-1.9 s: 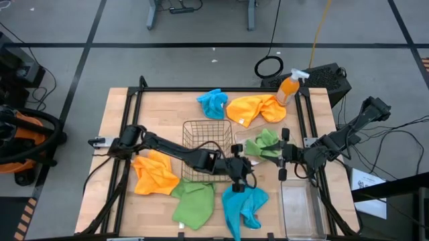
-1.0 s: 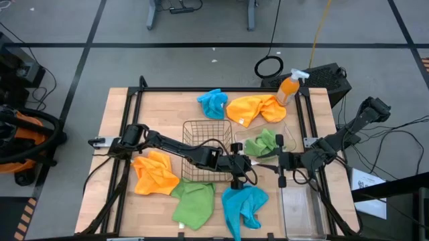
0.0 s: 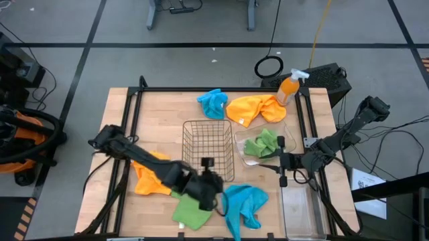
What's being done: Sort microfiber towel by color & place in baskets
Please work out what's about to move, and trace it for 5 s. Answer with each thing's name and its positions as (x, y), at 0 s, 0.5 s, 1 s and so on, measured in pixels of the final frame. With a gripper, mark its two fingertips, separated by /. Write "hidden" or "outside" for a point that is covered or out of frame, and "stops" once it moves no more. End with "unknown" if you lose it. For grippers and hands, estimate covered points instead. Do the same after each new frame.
robot's left gripper: (221, 180)/(221, 184) (196, 183)/(196, 187) (179, 189)/(179, 193) (168, 181)/(168, 185) (159, 172)/(160, 176) (158, 171)/(158, 175) (158, 169)/(160, 176) (156, 168)/(159, 178) (154, 168)/(157, 177) (156, 173)/(157, 177) (158, 176)/(158, 176)
robot's right gripper: (259, 164)/(259, 159) (261, 170)/(260, 164) (259, 174)/(258, 168) stops

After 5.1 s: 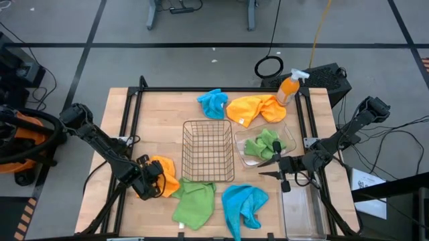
orange microfiber towel: (157, 176) (159, 173) (160, 165) (163, 166) (166, 167) (172, 167) (180, 168) (191, 173) (200, 178) (207, 173) (212, 171)
robot's left gripper: (158, 176)/(159, 176) (157, 170)/(157, 170) (156, 158)/(157, 158) (160, 155)/(160, 155) (163, 159)/(163, 159) (168, 161)/(169, 161) (176, 163)/(176, 164) (186, 169)/(186, 169) (195, 173)/(195, 173) (203, 170)/(203, 170) (215, 167)/(215, 168)
robot's right gripper: (259, 173)/(257, 167) (258, 170)/(258, 164) (251, 168)/(251, 162) (232, 170)/(233, 165) (221, 172)/(221, 166) (212, 172)/(212, 167) (202, 172)/(202, 166) (206, 166)/(206, 160) (219, 173)/(219, 167) (220, 181)/(221, 170) (217, 182)/(217, 163)

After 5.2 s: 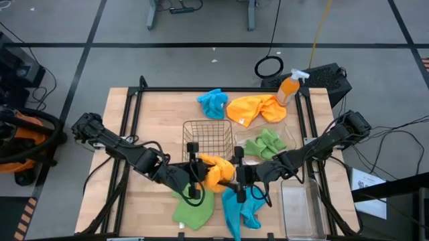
orange microfiber towel: (214, 171) (213, 170) (216, 166) (227, 161) (229, 164) (229, 164) (229, 164) (230, 165) (232, 166) (230, 165) (222, 161)
robot's left gripper: (216, 165)/(216, 166) (216, 162)/(217, 167) (204, 152)/(208, 167) (199, 157)/(204, 172) (211, 159)/(216, 174) (215, 164)/(219, 180) (216, 165)/(219, 181) (221, 159)/(224, 181) (234, 161)/(235, 180) (233, 172)/(233, 174) (224, 166)/(225, 167)
robot's right gripper: (217, 183)/(216, 167) (216, 174)/(216, 172) (220, 169)/(220, 168) (234, 162)/(234, 161) (236, 167)/(236, 166) (236, 167)/(236, 166) (236, 167)/(236, 166) (237, 166)/(237, 166) (236, 168)/(236, 167) (236, 170)/(236, 166) (238, 172)/(240, 160)

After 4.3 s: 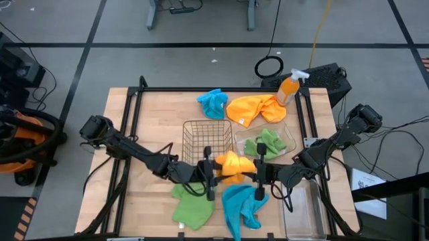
orange microfiber towel: (233, 167) (225, 162) (217, 158) (212, 153) (209, 148) (211, 147) (211, 149) (210, 153) stops
robot's left gripper: (233, 170)/(233, 175) (229, 170)/(229, 171) (216, 161)/(217, 163) (207, 156)/(207, 157) (207, 150)/(207, 151) (207, 148)/(207, 149) (205, 146)/(208, 153) (208, 141)/(211, 152) (209, 131)/(212, 141) (212, 130)/(215, 140) (213, 130)/(215, 140)
robot's right gripper: (236, 169)/(236, 167) (237, 172)/(238, 163) (242, 170)/(244, 158) (244, 169)/(245, 158) (244, 169)/(245, 158) (246, 169)/(247, 157) (251, 159)/(253, 147) (267, 136)/(270, 125) (264, 122)/(268, 113) (258, 111)/(261, 103) (250, 107)/(253, 101)

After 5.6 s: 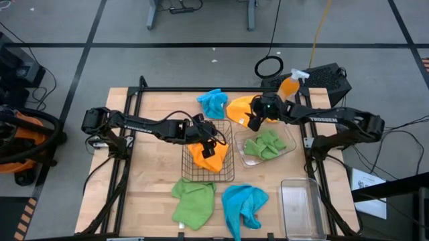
orange microfiber towel: (255, 110) (255, 110) (255, 110) (255, 110) (256, 110) (257, 110) (255, 110) (249, 108) (243, 108) (231, 120) (222, 129)
robot's left gripper: (214, 129)/(217, 139) (216, 129)/(219, 139) (223, 126)/(226, 136) (220, 120)/(222, 131) (209, 118)/(212, 129) (202, 121)/(205, 132) (202, 122)/(205, 133) (207, 120)/(210, 131) (215, 112)/(218, 123) (216, 106)/(220, 123) (218, 111)/(220, 129)
robot's right gripper: (244, 112)/(249, 104) (249, 110)/(256, 101) (251, 108)/(258, 100) (254, 109)/(260, 101) (256, 111)/(261, 102) (257, 111)/(259, 105) (256, 107)/(256, 107) (252, 100)/(252, 100) (251, 101)/(251, 101) (239, 110)/(239, 110) (228, 121)/(228, 120)

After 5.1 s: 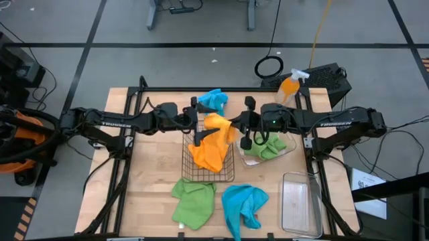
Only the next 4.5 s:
orange microfiber towel: (220, 131) (216, 136) (213, 139) (210, 142) (210, 145) (209, 148) (209, 150) (209, 149) stops
robot's left gripper: (218, 112)/(219, 130) (218, 124)/(218, 131) (217, 126)/(217, 128) (213, 132)/(213, 133) (211, 137)/(211, 138) (210, 139)/(210, 141) (210, 142)/(210, 143) (211, 144)/(211, 146) (210, 145)/(209, 157) (211, 150)/(212, 159)
robot's right gripper: (226, 122)/(226, 122) (221, 124)/(221, 124) (225, 131)/(226, 125) (232, 132)/(235, 123) (235, 144)/(237, 135) (229, 158)/(230, 148) (220, 155)/(223, 136) (213, 151)/(214, 141) (216, 148)/(216, 147) (217, 142)/(217, 141)

